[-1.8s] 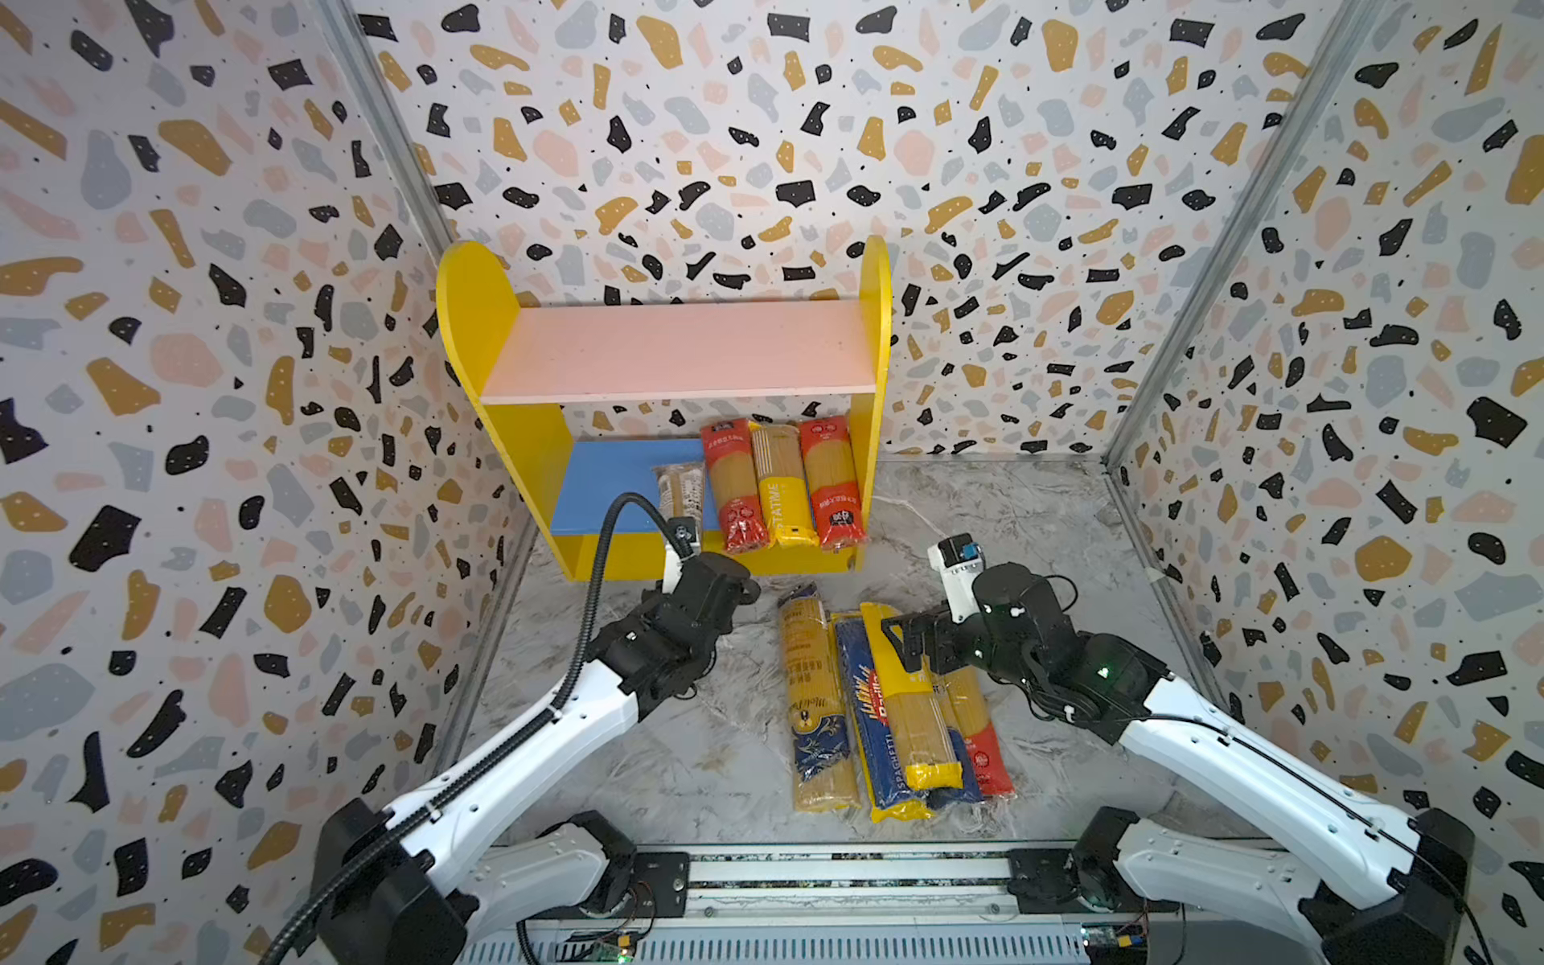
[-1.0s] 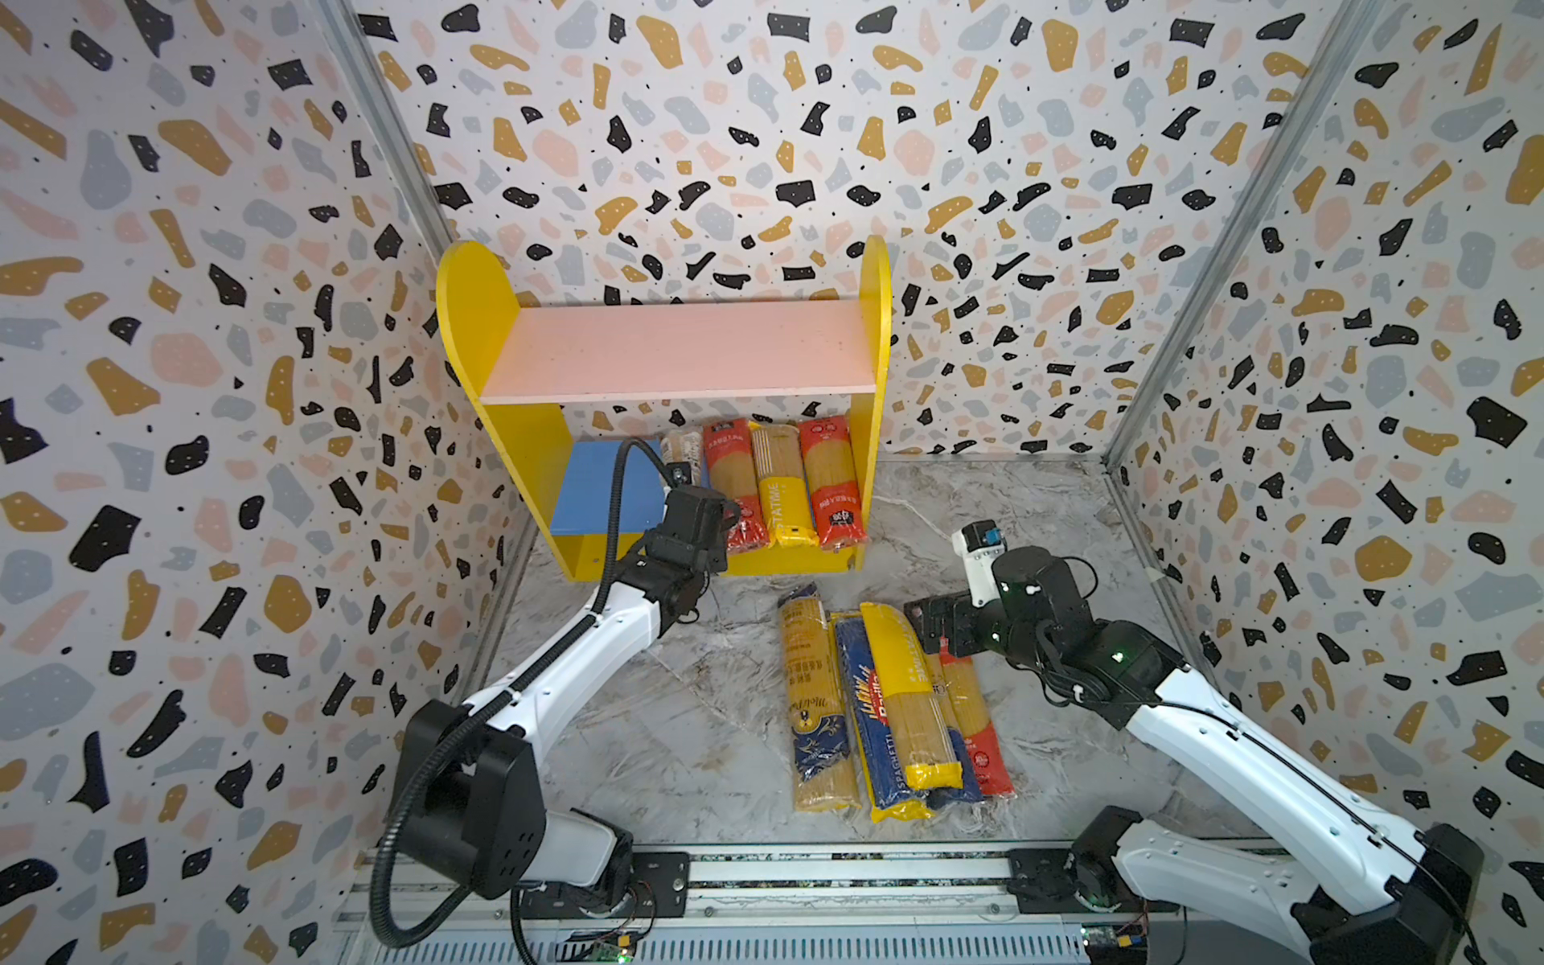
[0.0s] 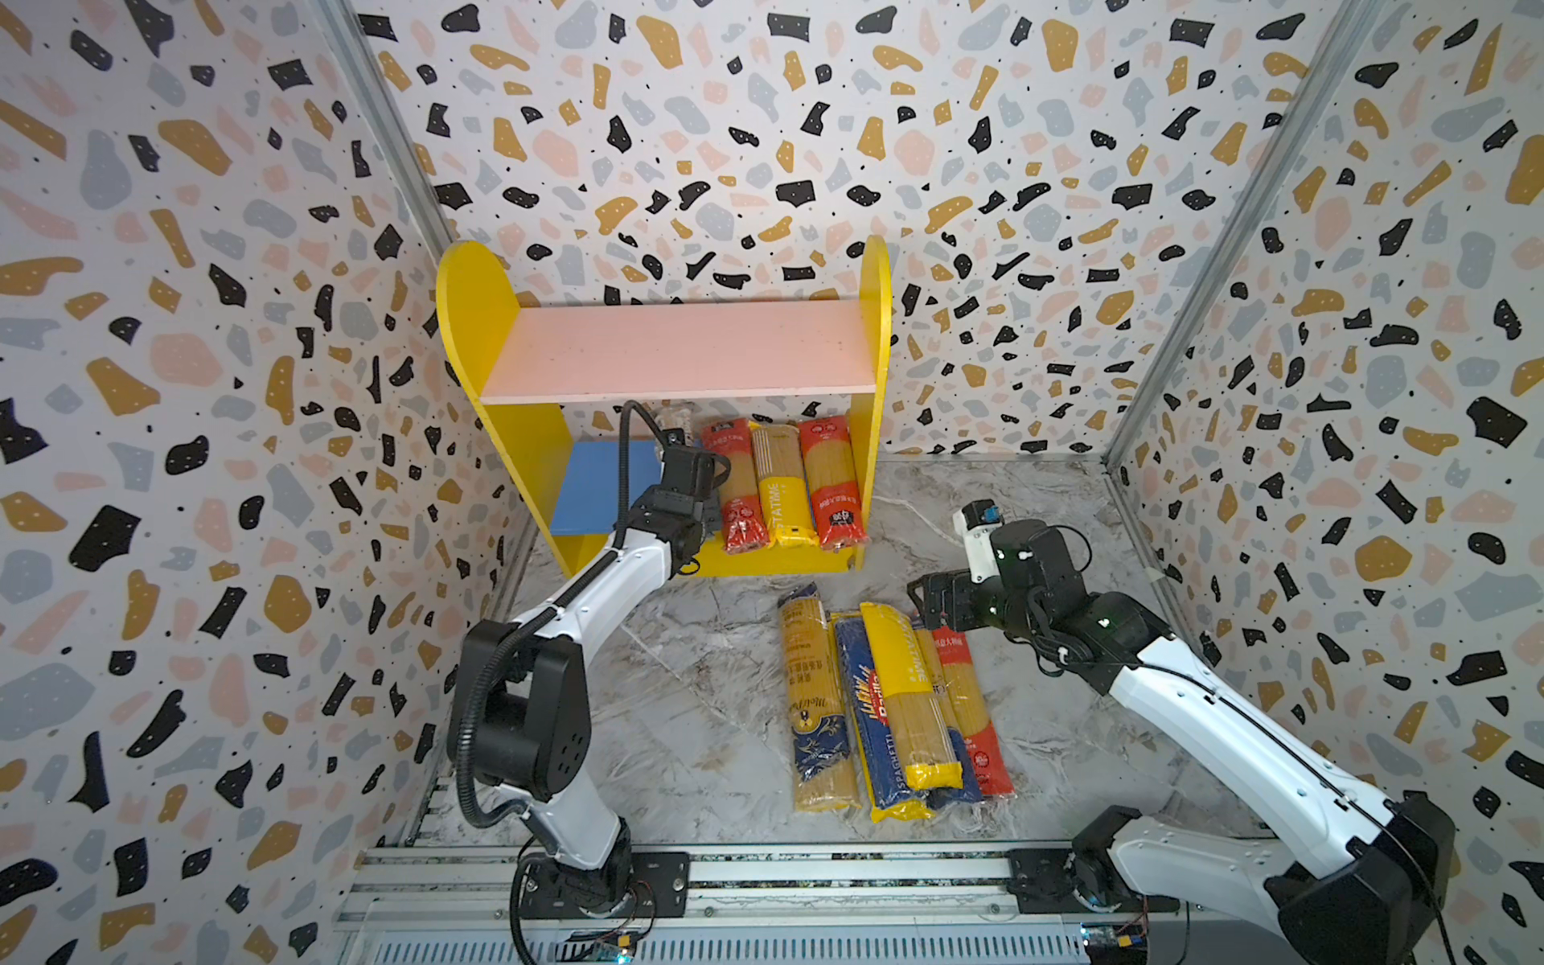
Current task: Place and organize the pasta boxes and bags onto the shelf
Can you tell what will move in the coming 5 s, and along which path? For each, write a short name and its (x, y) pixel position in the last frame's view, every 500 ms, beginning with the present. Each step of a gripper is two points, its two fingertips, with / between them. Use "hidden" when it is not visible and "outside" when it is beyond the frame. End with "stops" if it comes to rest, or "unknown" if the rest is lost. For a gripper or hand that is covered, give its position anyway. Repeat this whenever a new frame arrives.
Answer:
tan and navy spaghetti bag: (813, 695) (813, 695) (813, 695) (813, 695) (813, 695) (809, 693) (803, 690) (794, 682) (770, 657) (741, 598) (685, 536)
robot's left gripper: (676, 501)/(692, 498) (654, 479)/(708, 467) (662, 542)/(719, 528) (727, 646)/(784, 643) (769, 707)/(828, 708) (795, 711)/(852, 713) (799, 708)/(825, 709) (775, 707)/(792, 710) (756, 697)/(772, 699) (731, 640)/(749, 641) (661, 586)/(678, 582)
robot's right gripper: (911, 587)/(968, 579) (910, 588)/(967, 580) (911, 598)/(967, 590) (915, 619)/(973, 611) (924, 635)/(982, 627) (930, 637)/(988, 629) (928, 637)/(987, 629) (921, 639)/(980, 630) (907, 639)/(965, 629) (906, 635)/(963, 624) (909, 626)/(967, 615)

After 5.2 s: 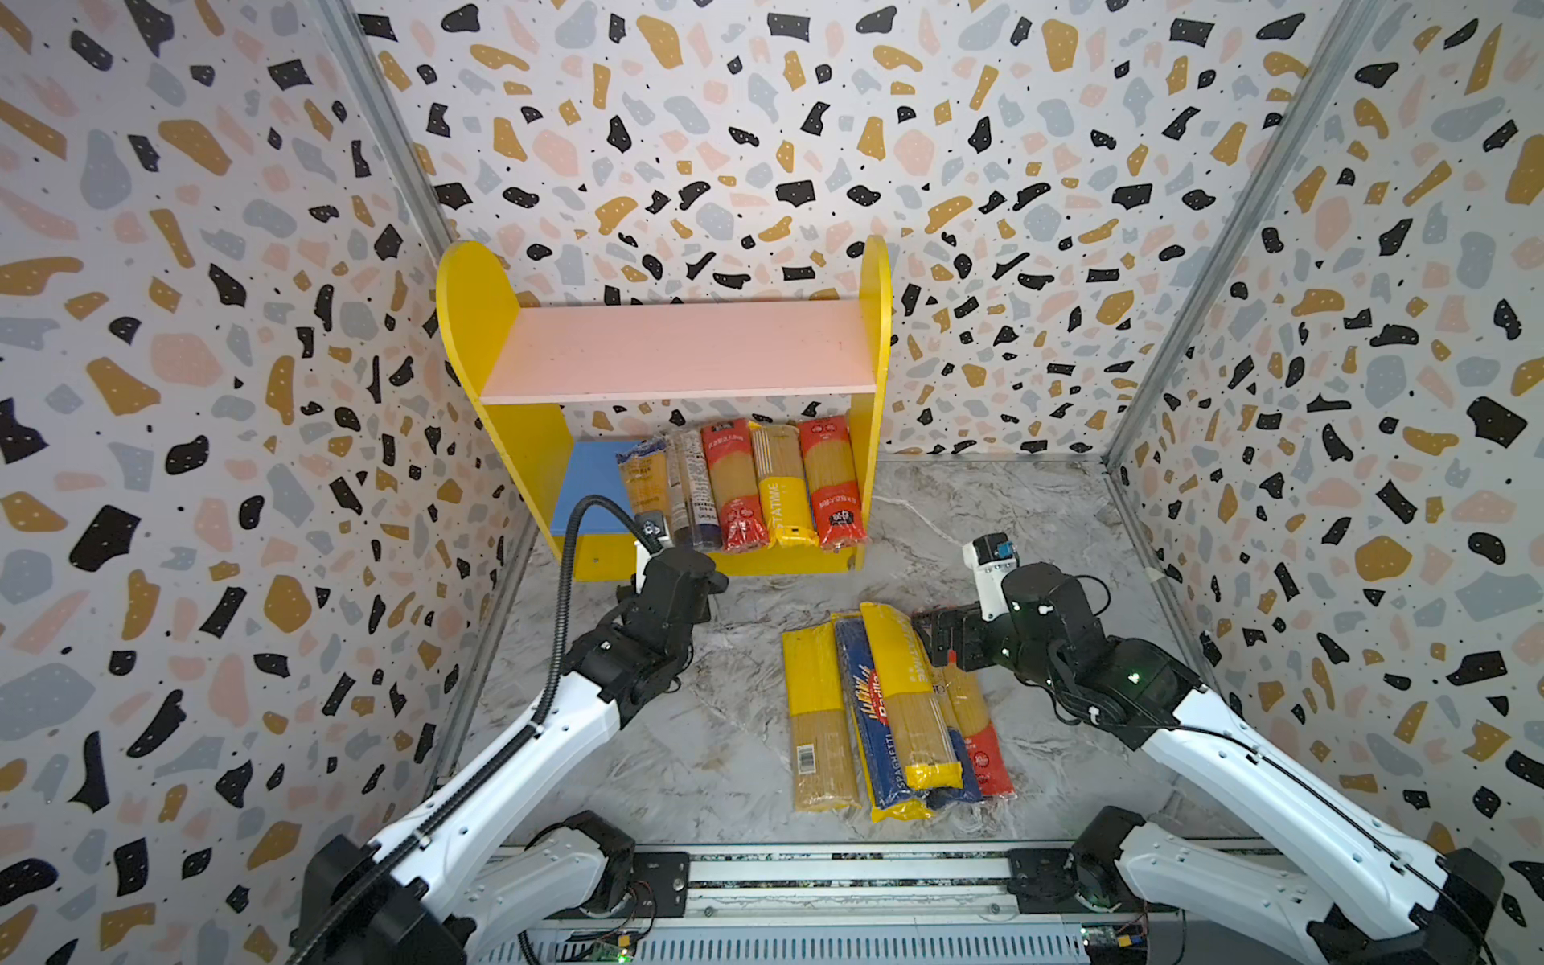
tan and navy spaghetti bag: (656, 511) (622, 478) (621, 478) (628, 481) (637, 488) stops
robot's left gripper: (654, 572)/(670, 568) (626, 532)/(641, 528) (623, 524)/(637, 521) (628, 516)/(642, 513) (613, 492)/(661, 481) (600, 499)/(658, 484) (669, 567)/(726, 558) (726, 659)/(790, 661) (746, 676)/(812, 675) (774, 698)/(839, 699) (781, 720)/(845, 719)
robot's right gripper: (915, 619)/(972, 609) (915, 611)/(971, 602) (921, 592)/(979, 584) (922, 592)/(979, 585) (925, 588)/(983, 581) (924, 588)/(981, 582) (930, 593)/(987, 588) (898, 623)/(956, 612) (888, 646)/(948, 633) stops

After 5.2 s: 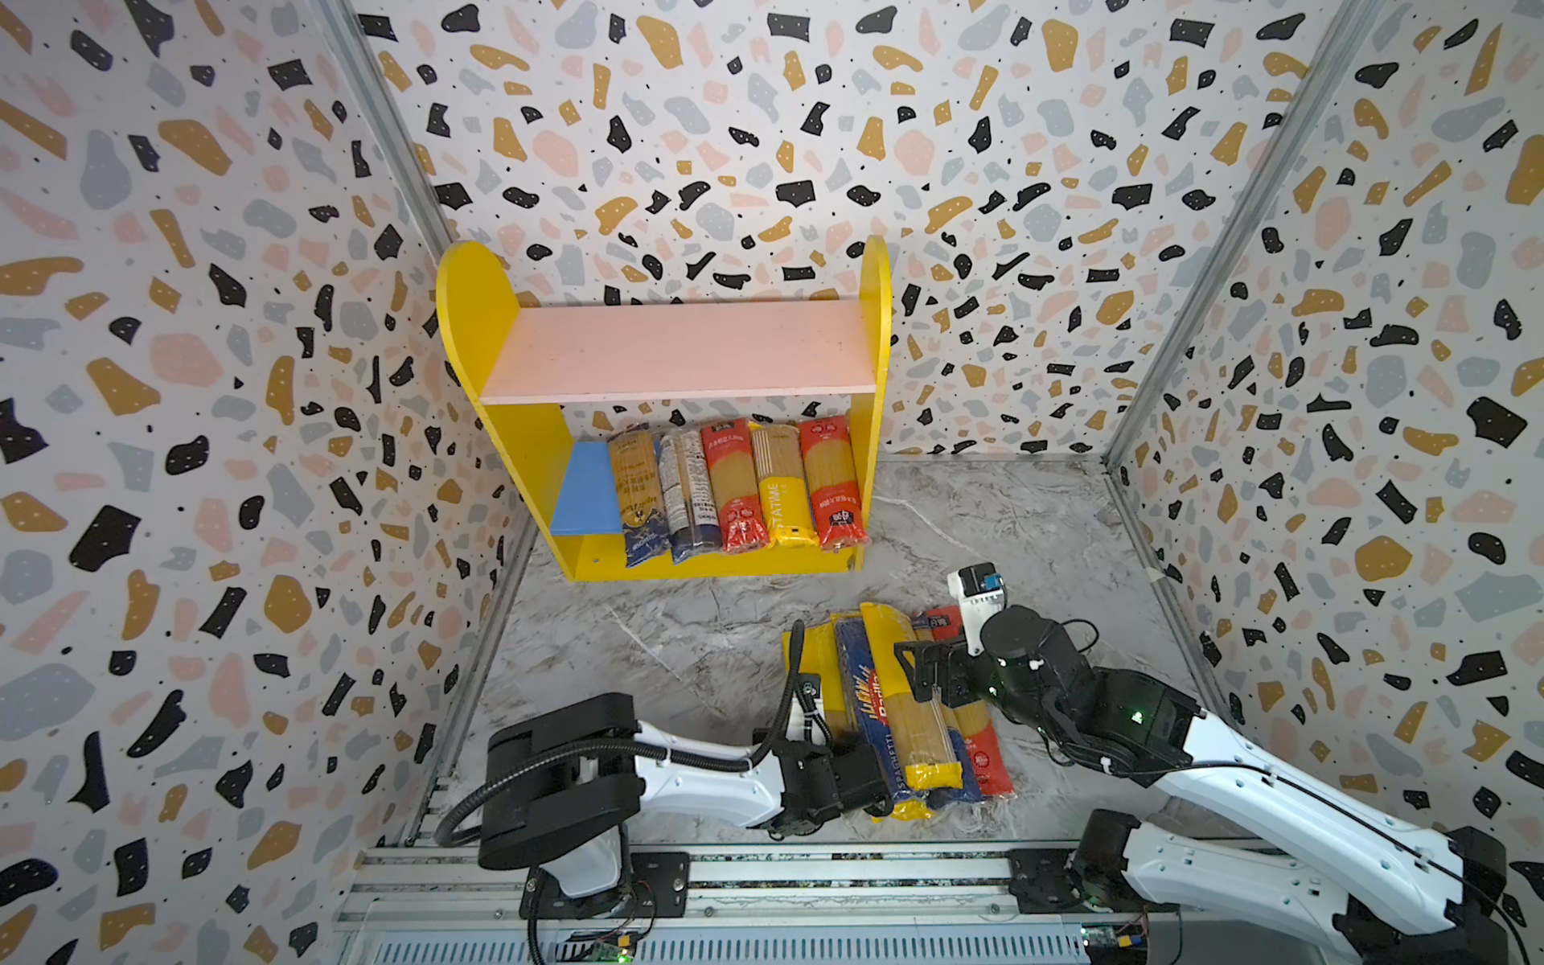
yellow spaghetti bag with barcode: (818, 717) (818, 717) (815, 717) (809, 718) (798, 712) (778, 689) (753, 642) (699, 581) (661, 527) (620, 497) (601, 490)
robot's left gripper: (778, 732)/(841, 733) (789, 737)/(851, 739) (812, 735)/(833, 735) (801, 737)/(822, 739) (786, 725)/(805, 728) (769, 706)/(788, 710) (745, 671)/(764, 674) (686, 613)/(707, 612) (653, 561)/(671, 559) (616, 530)/(632, 526) (604, 510)/(619, 507)
robot's right gripper: (897, 648)/(956, 634) (906, 646)/(965, 634) (908, 649)/(966, 636) (903, 651)/(961, 638) (892, 653)/(949, 638) (876, 645)/(932, 628) (869, 632)/(925, 614) (866, 615)/(923, 595) (885, 583)/(941, 568) (901, 551)/(955, 542) (918, 524)/(972, 519)

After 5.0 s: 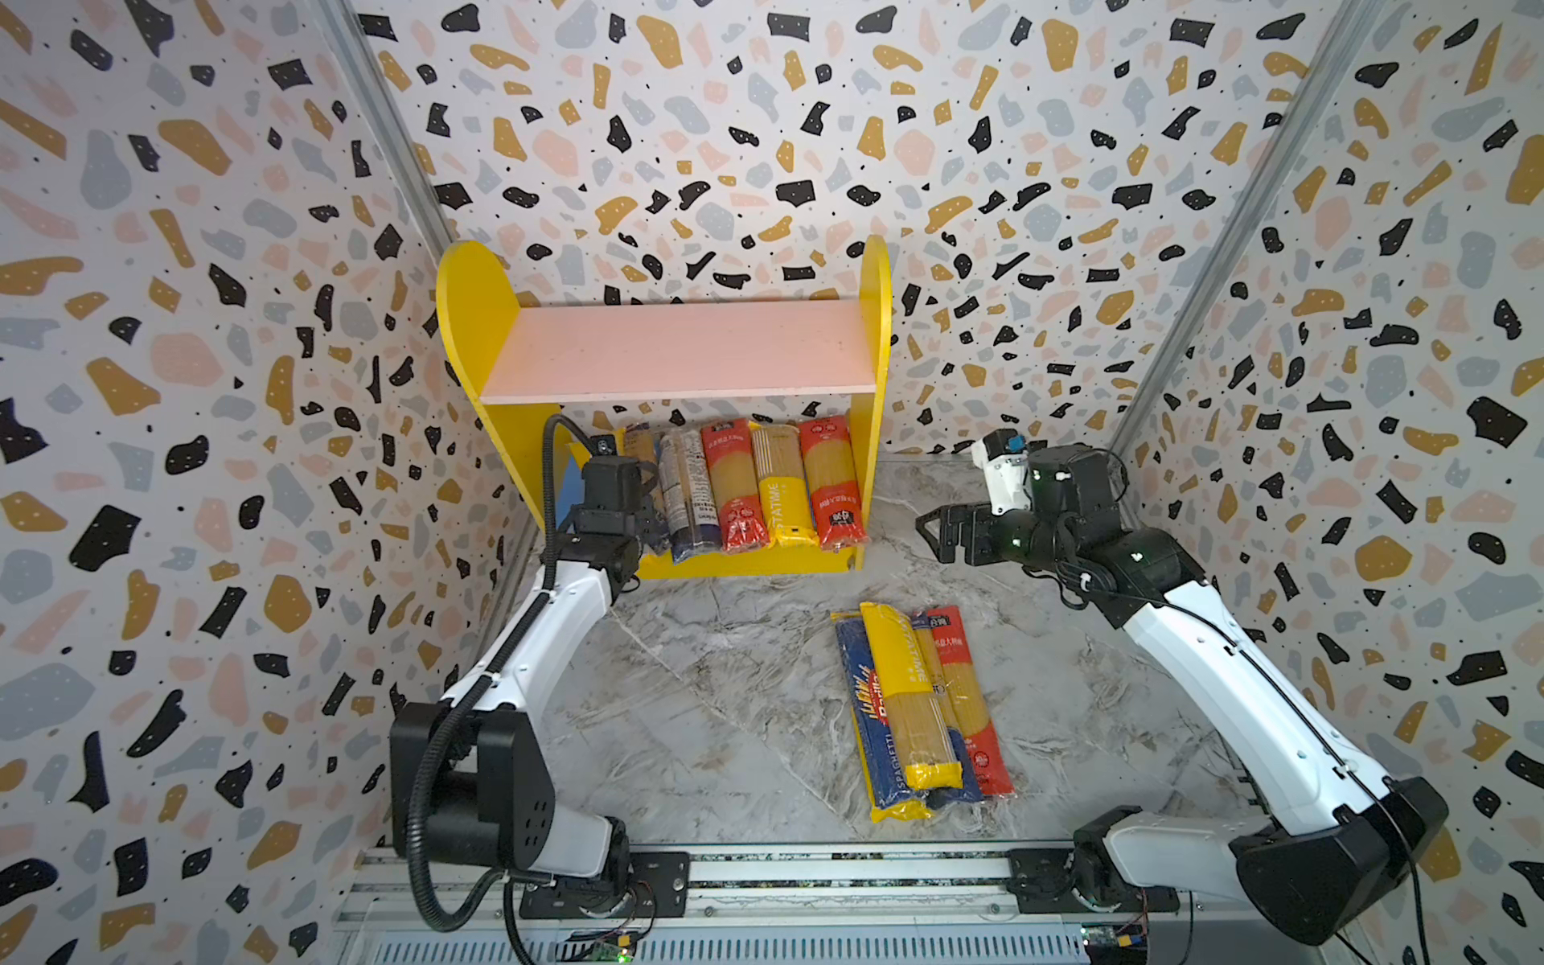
yellow spaghetti bag with barcode: (601, 490) (586, 487) stops
robot's left gripper: (604, 510)/(619, 507) (592, 503)/(606, 501) (582, 503)/(594, 501) (580, 503)/(592, 502) (546, 502)/(581, 496) (536, 490)/(579, 480) (523, 501)/(573, 482) (630, 560)/(680, 548) (731, 624)/(781, 627) (786, 648)/(837, 659) (850, 667)/(906, 683)
robot's right gripper: (918, 524)/(972, 519) (918, 523)/(972, 519) (919, 515)/(973, 511) (920, 515)/(975, 512) (923, 516)/(979, 512) (872, 551)/(925, 535) (830, 590)/(881, 564) (896, 605)/(956, 588) (904, 697)/(964, 686) (907, 732)/(966, 726) (996, 672)/(1061, 697)

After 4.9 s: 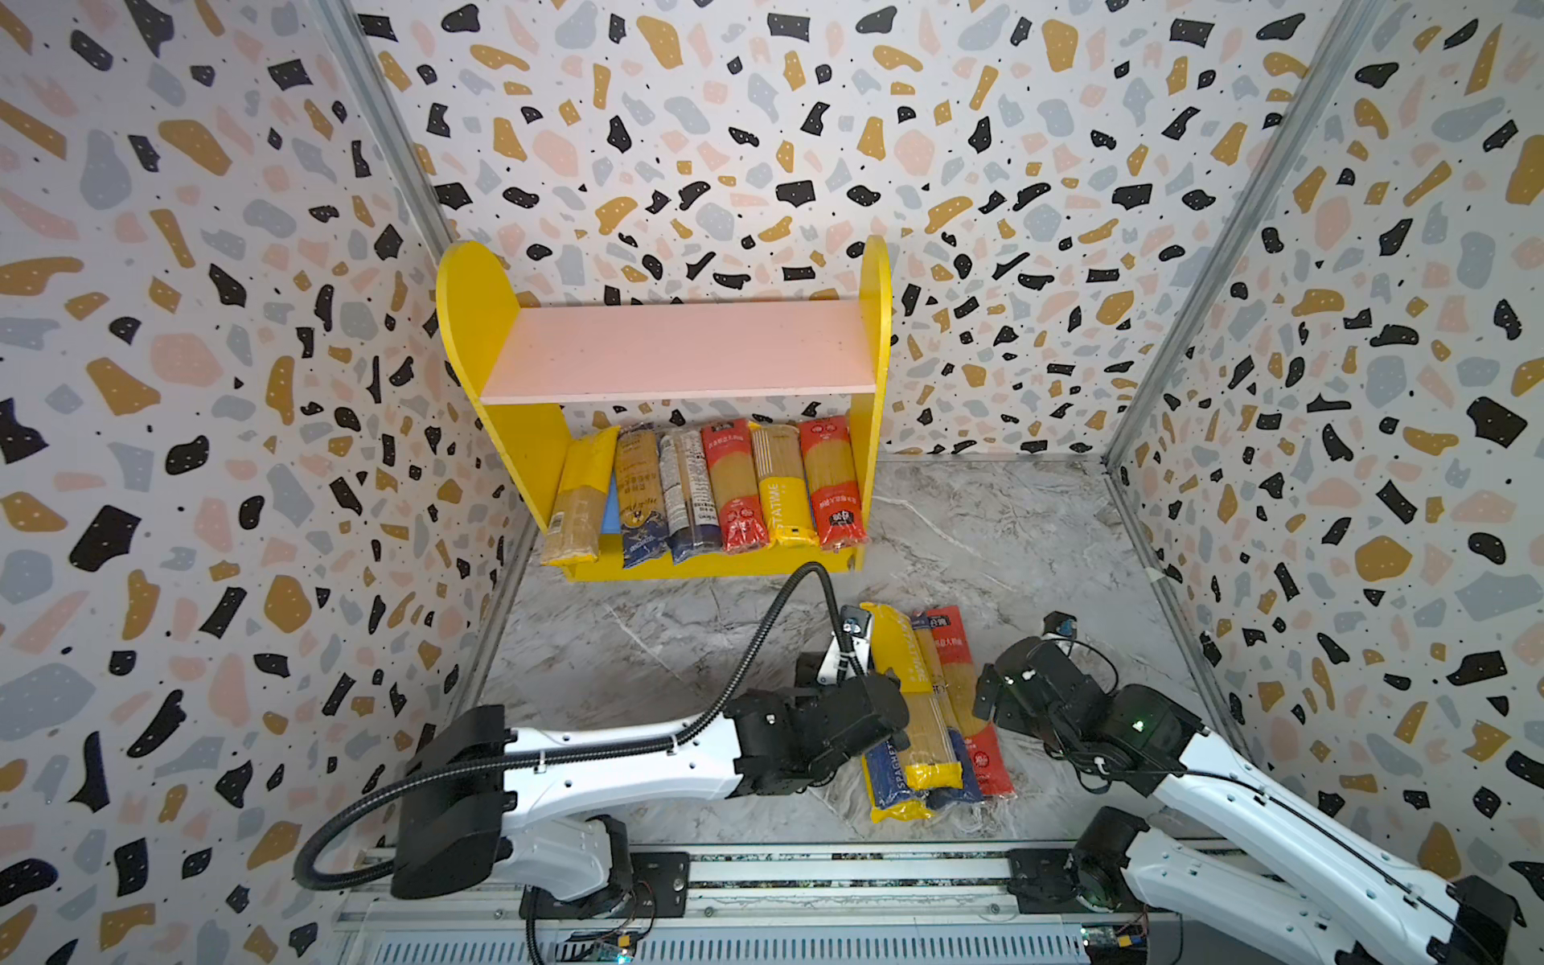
yellow Pastatime spaghetti bag: (910, 695) (907, 695) (905, 695) (865, 693) (854, 696) (857, 699) (861, 702) (837, 690) (803, 647) (790, 526) (788, 399)
blue Barilla spaghetti pack: (878, 712) (878, 712) (878, 712) (836, 707) (818, 707) stops
robot's left gripper: (834, 656)/(888, 670) (898, 697)/(965, 722) (900, 710)/(953, 735) (851, 711)/(888, 728) (813, 707)/(874, 734) (827, 728)/(885, 758) (842, 732)/(867, 744) (821, 717)/(844, 729) (783, 679)/(808, 689) (750, 582)/(781, 588) (761, 455)/(794, 458)
robot's right gripper: (981, 683)/(1046, 704) (1022, 639)/(1086, 667) (1022, 633)/(1084, 660) (1015, 631)/(1077, 656) (1006, 632)/(1067, 654) (1005, 634)/(1065, 655) (1002, 636)/(1062, 655) (1001, 636)/(1061, 655) (1000, 622)/(1060, 642) (992, 600)/(1052, 618) (987, 579)/(1046, 595)

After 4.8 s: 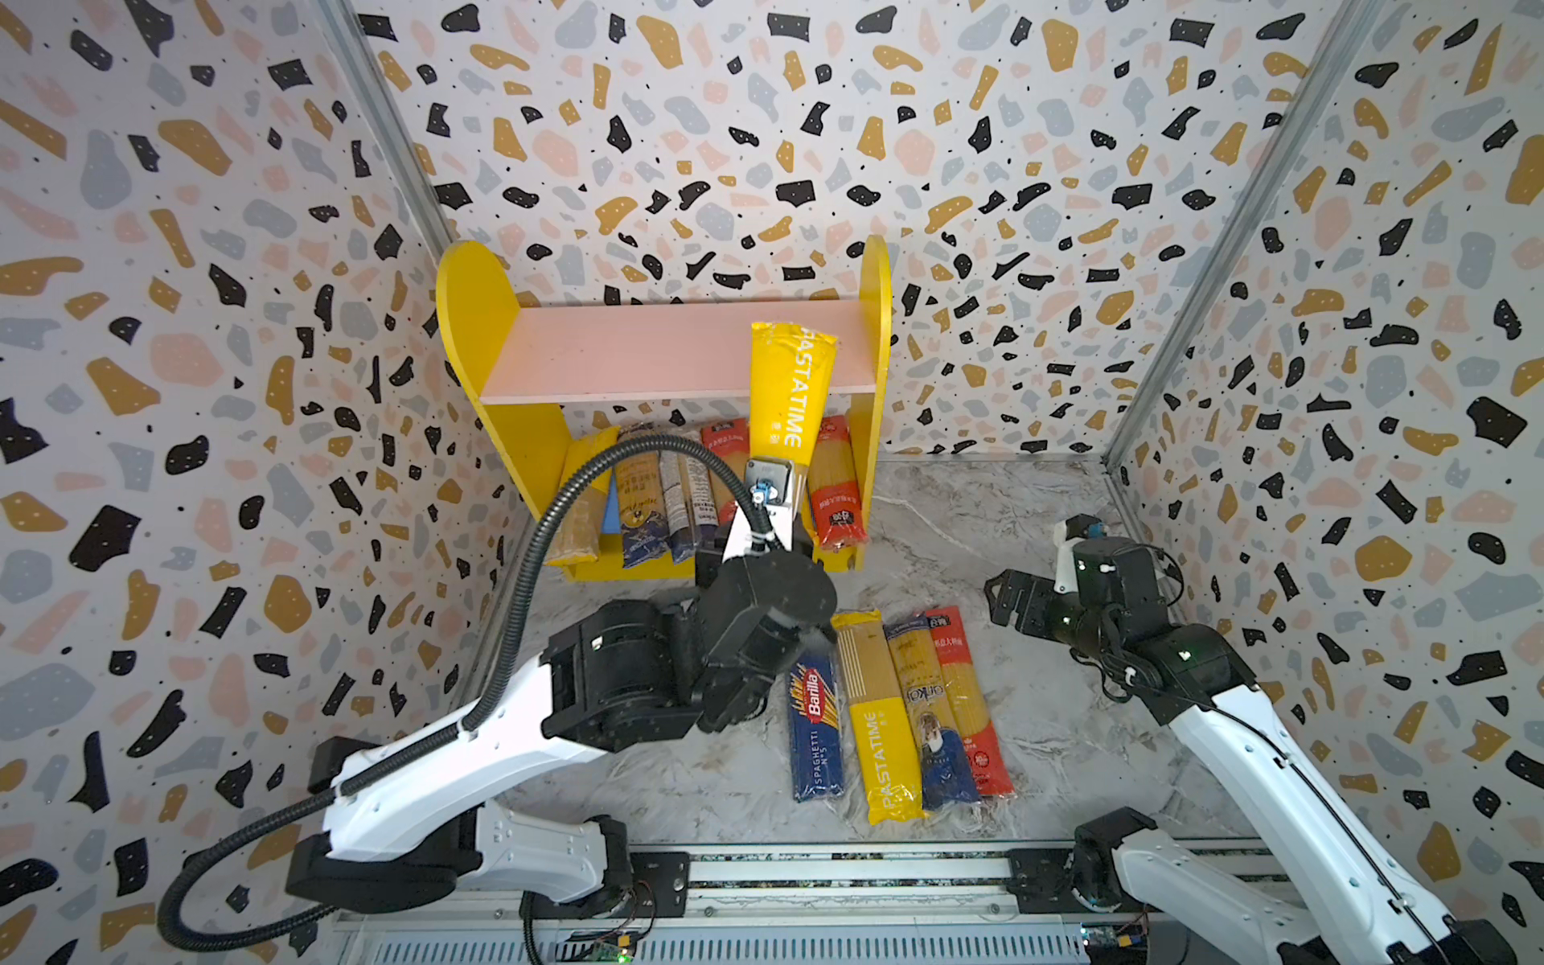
yellow Pastatime spaghetti bag: (782, 454) (799, 316) (791, 304) (813, 297) (830, 318) (832, 332) stops
robot's left gripper: (758, 510)/(792, 514) (781, 366)/(811, 368) (789, 357)/(815, 356) (811, 340)/(836, 336) (824, 339)/(856, 332) (823, 314)/(862, 303) (818, 431)/(883, 431) (781, 592)/(845, 596) (772, 690)/(836, 697) (784, 717)/(845, 726) (803, 727)/(830, 729)
robot's right gripper: (988, 585)/(1047, 601) (987, 568)/(1046, 583) (989, 562)/(1050, 577) (1006, 562)/(1068, 579) (1015, 560)/(1076, 578) (1016, 561)/(1077, 579) (1020, 567)/(1082, 584) (1009, 588)/(1069, 602) (954, 620)/(1016, 626) stops

